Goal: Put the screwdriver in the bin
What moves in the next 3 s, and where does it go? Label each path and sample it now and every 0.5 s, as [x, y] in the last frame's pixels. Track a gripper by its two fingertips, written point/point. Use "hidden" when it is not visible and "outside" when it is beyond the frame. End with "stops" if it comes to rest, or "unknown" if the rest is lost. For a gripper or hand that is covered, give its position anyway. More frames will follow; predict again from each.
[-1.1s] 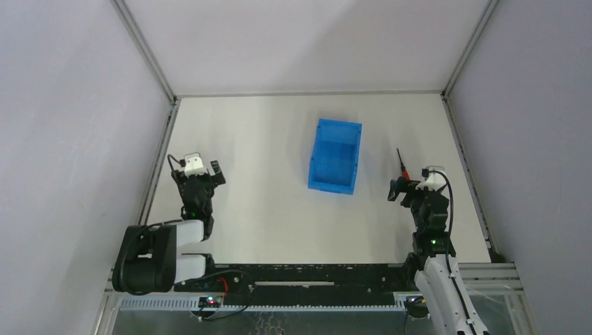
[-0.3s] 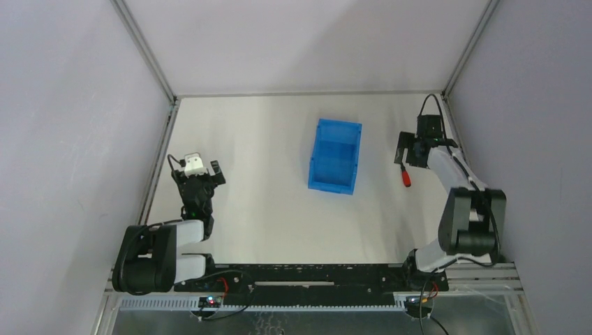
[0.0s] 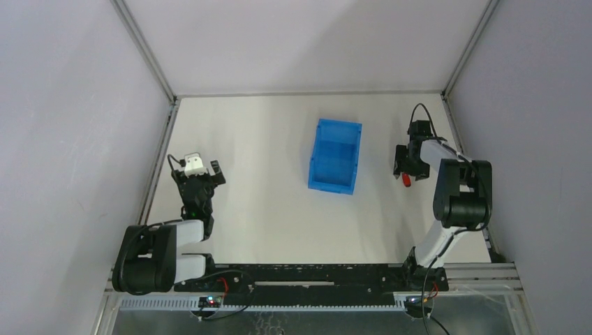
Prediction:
red-handled screwdriver: [403, 168] [407, 159] [385, 124] [337, 126] [332, 144] [330, 160] [329, 161]
right gripper: [396, 177]/[417, 180] [402, 167]/[410, 168] [379, 135]/[388, 138] [333, 139]/[341, 141] [328, 148]/[341, 150] [325, 154]/[348, 156] [375, 143]/[401, 147]

